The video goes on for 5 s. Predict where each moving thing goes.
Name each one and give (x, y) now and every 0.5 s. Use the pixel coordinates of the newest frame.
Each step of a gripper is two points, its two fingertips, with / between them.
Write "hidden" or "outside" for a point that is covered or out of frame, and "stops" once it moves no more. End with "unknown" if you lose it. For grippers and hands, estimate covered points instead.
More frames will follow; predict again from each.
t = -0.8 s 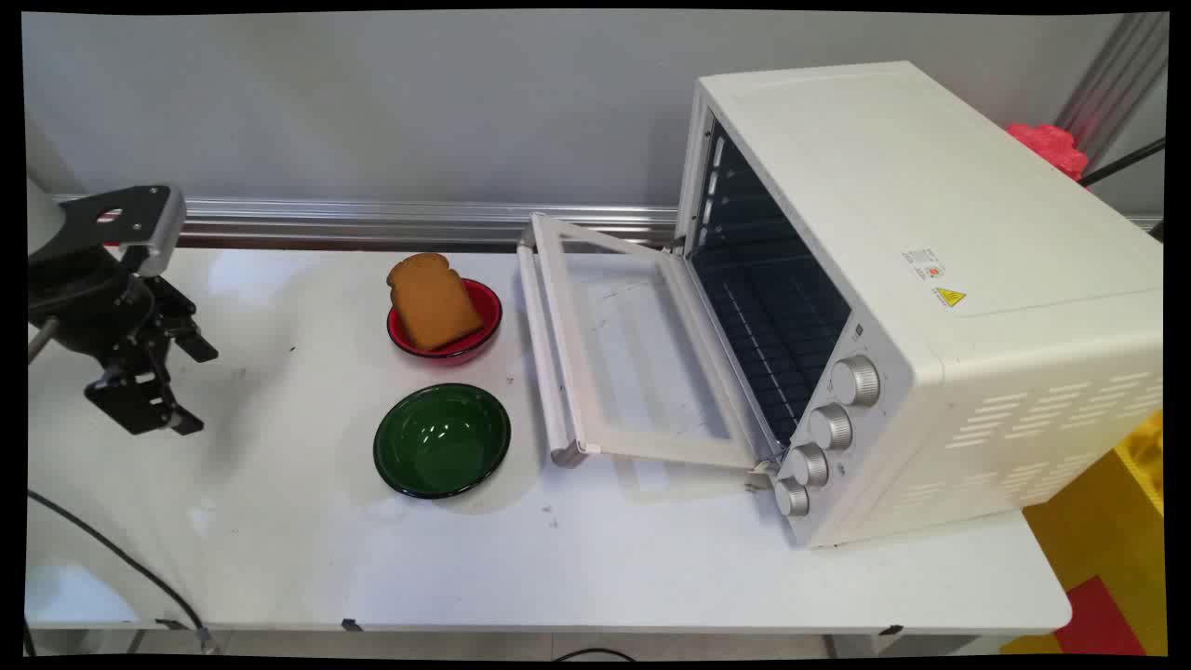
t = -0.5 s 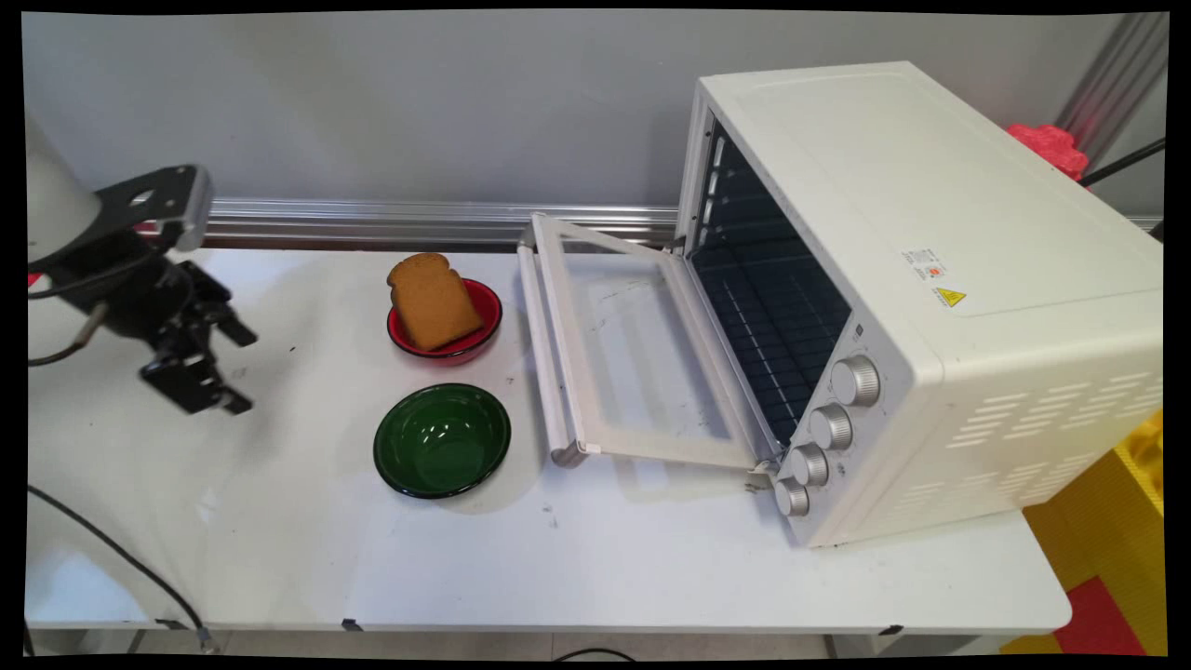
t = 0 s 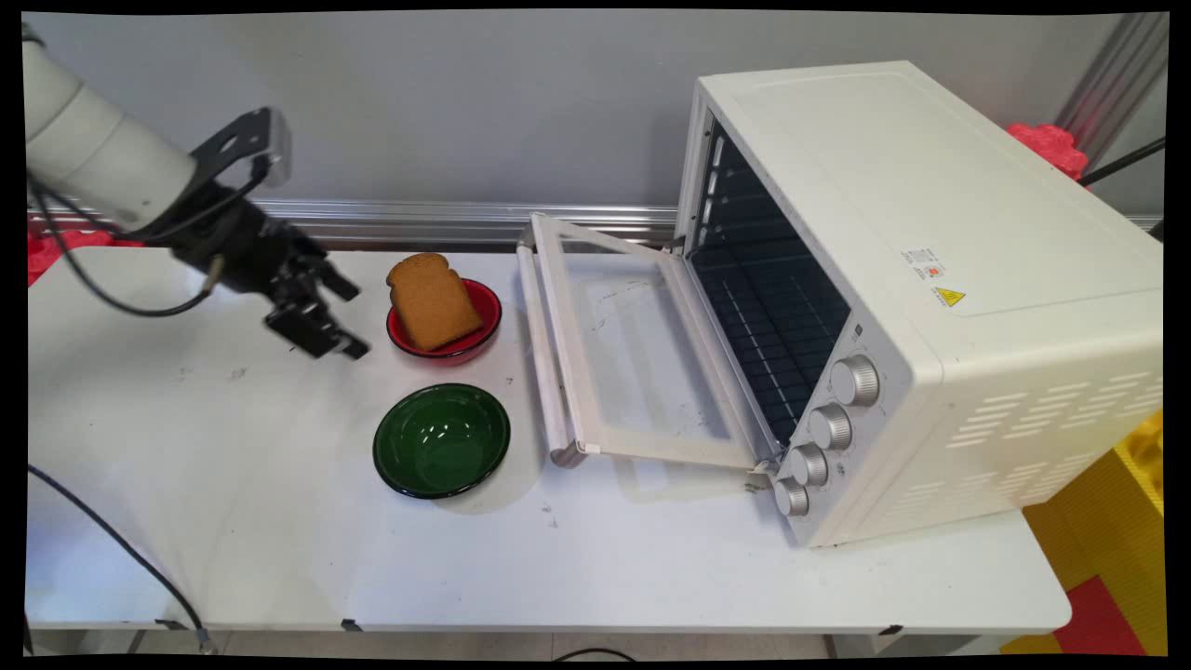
black robot gripper: (365, 350)/(355, 292) (419, 327)/(406, 271) (445, 339)/(436, 283) (470, 350)/(460, 295) (490, 357)/(482, 307) (500, 356)/(495, 322) (509, 354)/(508, 336) (520, 355)/(522, 348) (528, 359)/(530, 350) (541, 356)/(543, 348) (558, 333)/(560, 325)

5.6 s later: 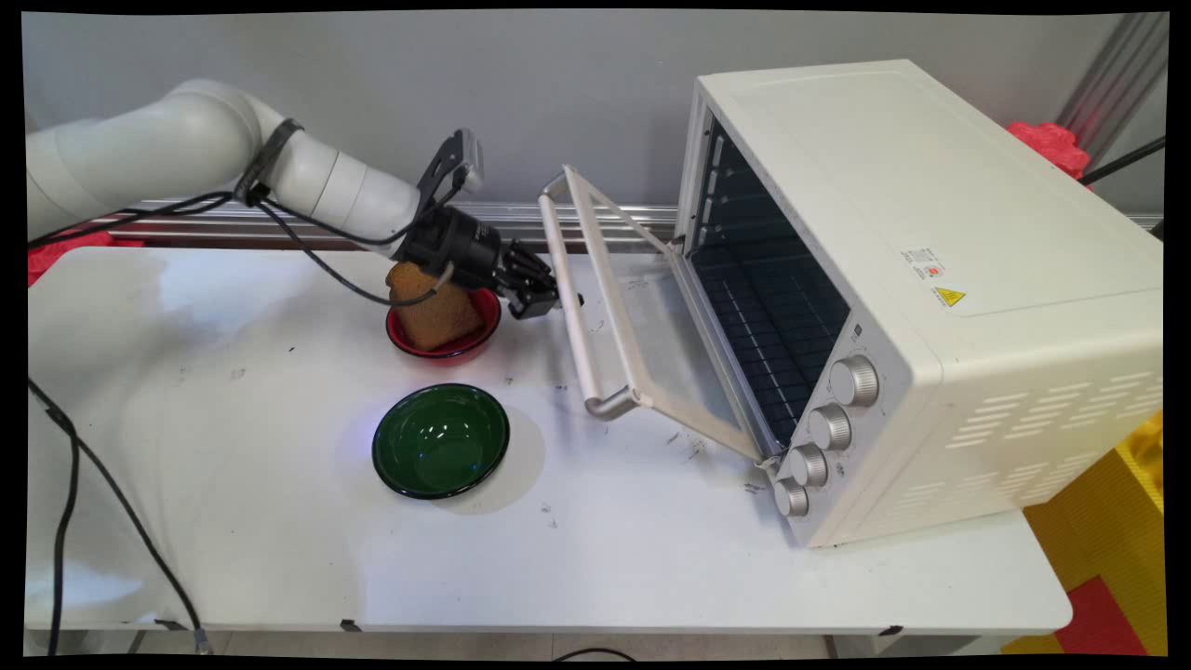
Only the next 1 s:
white oven door with glass window: (649, 316) (669, 301) (717, 287)
black robot gripper: (579, 303)/(581, 296) (600, 278)/(602, 271) (624, 256)/(626, 248)

